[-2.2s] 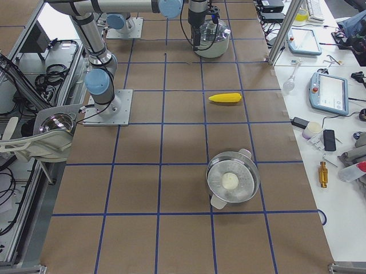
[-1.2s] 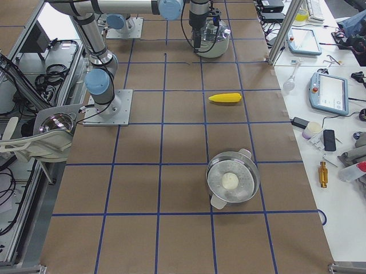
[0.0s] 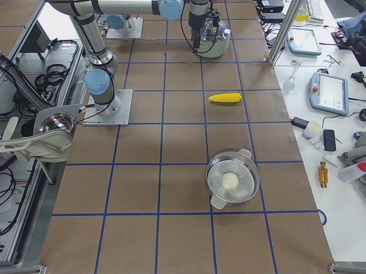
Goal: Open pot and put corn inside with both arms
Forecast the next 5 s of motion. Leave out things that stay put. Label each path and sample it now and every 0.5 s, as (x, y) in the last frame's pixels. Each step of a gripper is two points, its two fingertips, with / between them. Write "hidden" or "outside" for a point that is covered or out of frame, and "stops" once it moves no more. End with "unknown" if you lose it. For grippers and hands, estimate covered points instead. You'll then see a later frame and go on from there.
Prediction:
yellow corn cob: (225, 98) (225, 98) (225, 98) (225, 98) (225, 98) (225, 98) (225, 98) (225, 98) (226, 98) (226, 97) (232, 78)
glass pot lid: (212, 30) (212, 30) (212, 30) (212, 30) (212, 30) (212, 30) (212, 28) (213, 26) (212, 16) (212, 4) (210, 8)
right gripper: (196, 53)/(196, 48) (196, 53)/(196, 48) (197, 53)/(197, 48) (202, 59)/(202, 54) (211, 70)/(211, 65) (221, 82)/(221, 77) (224, 91)/(224, 86) (225, 100)/(225, 94) (225, 101)/(225, 96) (224, 101)/(224, 96) (229, 82)/(229, 77)
left gripper: outside outside outside outside outside (214, 25)/(214, 21) (215, 24)/(215, 20) (215, 22)/(215, 19) outside outside (213, 7)/(213, 4)

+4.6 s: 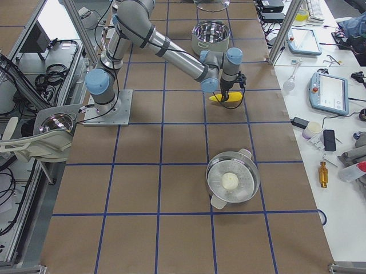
yellow corn cob: (226, 97) (233, 75) (225, 57) (216, 38) (210, 29) (211, 34) (211, 38) stops
glass pot lid: (212, 2) (210, 9) (208, 13) (206, 16) (205, 18) stops
right gripper: (224, 100)/(224, 96) (229, 79)/(229, 75) (221, 61)/(221, 56) (212, 42)/(212, 38) (206, 32)/(206, 28) (206, 34)/(206, 30) (206, 36)/(206, 31) (209, 28)/(209, 24) (209, 33)/(209, 29) (207, 37)/(207, 33) (205, 40)/(205, 36)
left gripper: outside (213, 7)/(213, 4) (211, 10)/(211, 7) (208, 14)/(208, 10) (206, 15)/(206, 12) outside outside outside outside outside outside

